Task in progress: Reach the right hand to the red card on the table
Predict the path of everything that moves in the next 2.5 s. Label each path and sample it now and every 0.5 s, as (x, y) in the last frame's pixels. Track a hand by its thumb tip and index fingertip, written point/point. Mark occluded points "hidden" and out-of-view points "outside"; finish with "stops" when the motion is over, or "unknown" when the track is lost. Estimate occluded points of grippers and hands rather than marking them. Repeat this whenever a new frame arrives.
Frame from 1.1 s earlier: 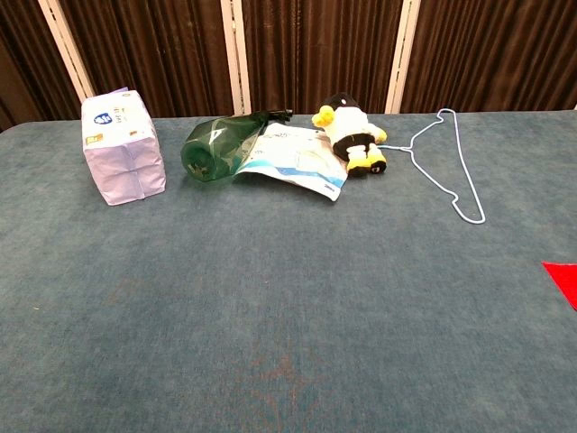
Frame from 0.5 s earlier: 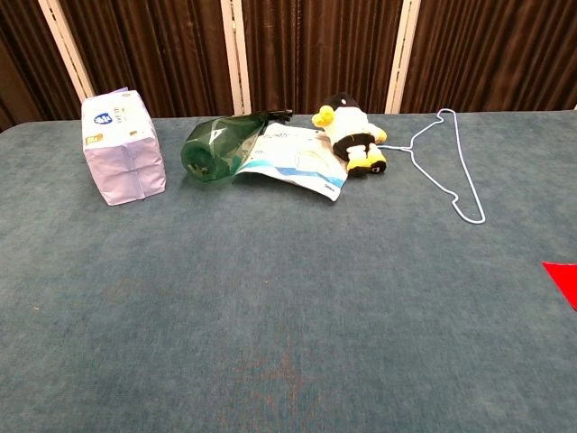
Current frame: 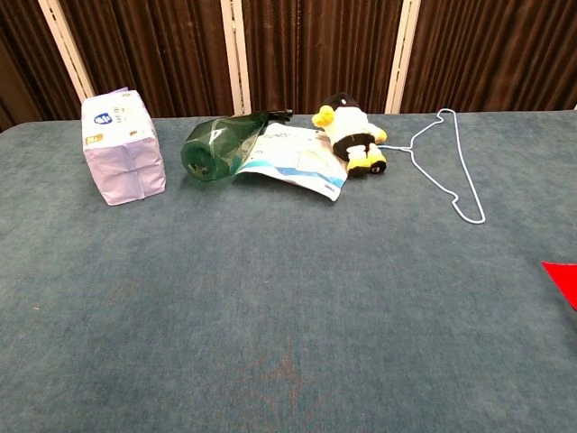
right robot hand: outside (573, 320)/(554, 225) (572, 318)/(553, 227) (572, 311)/(554, 227) (569, 305)/(548, 238) (572, 290)/(554, 230)

